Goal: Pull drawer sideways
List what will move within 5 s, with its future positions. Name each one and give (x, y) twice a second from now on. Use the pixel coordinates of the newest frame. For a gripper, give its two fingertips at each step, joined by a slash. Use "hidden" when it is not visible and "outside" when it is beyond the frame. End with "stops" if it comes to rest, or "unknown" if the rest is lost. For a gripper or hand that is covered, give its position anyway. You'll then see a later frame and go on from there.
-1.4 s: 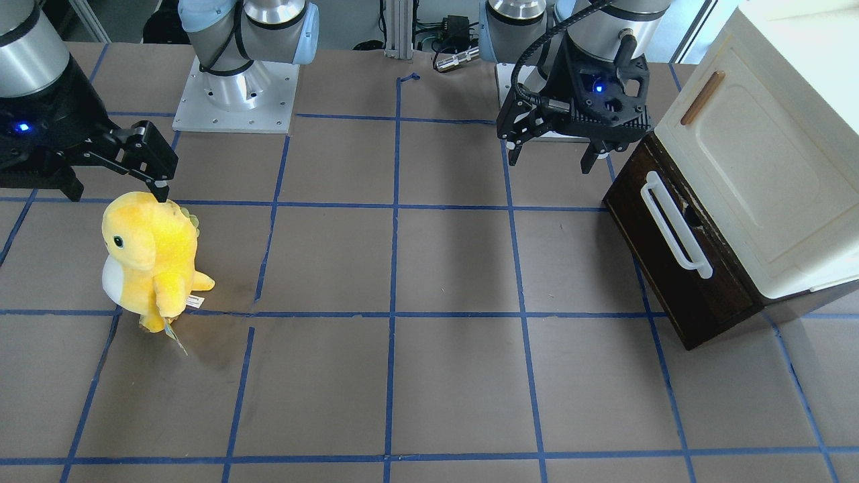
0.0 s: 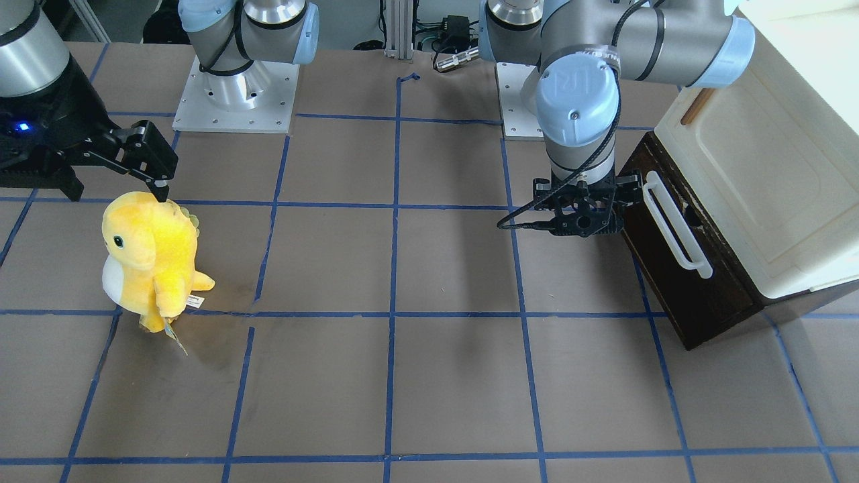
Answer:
robot's left gripper: (616, 207)/(559, 212) (662, 209)/(609, 223) (672, 222)/(628, 239) (677, 225)/(640, 244) (673, 226)/(638, 241) (682, 220)/(647, 231) (681, 220)/(657, 229) (676, 223)/(667, 226) (675, 223)/(666, 226) (672, 223)/(664, 227) (666, 225)/(658, 228)

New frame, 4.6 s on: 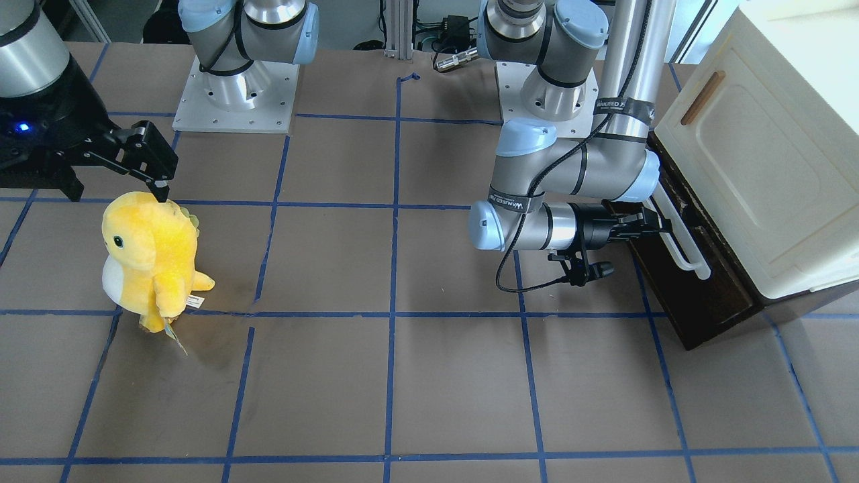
dark wooden drawer with white handle: (733, 228) (728, 230) (723, 231) (718, 233) (710, 235) (695, 238) (680, 241) (671, 243) (668, 244) stops
robot's left gripper: (671, 224)/(663, 227) (664, 226)/(656, 229) (659, 229)/(650, 232) (653, 231)/(645, 234) (648, 232)/(640, 235) (632, 233)/(624, 236) (610, 234)/(602, 237) (602, 235)/(594, 238) (605, 233)/(586, 240) (610, 224)/(577, 239) (609, 186)/(560, 205)

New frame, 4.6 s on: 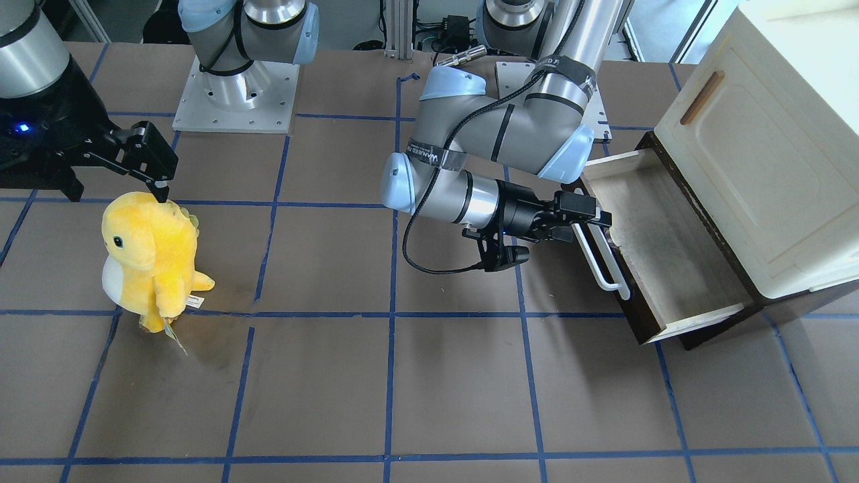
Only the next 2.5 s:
robot's left gripper: (611, 220)/(576, 235) (607, 172)/(554, 190) (594, 145)/(531, 157) (579, 159)/(515, 166) (582, 148)/(517, 153) (589, 142)/(524, 144)

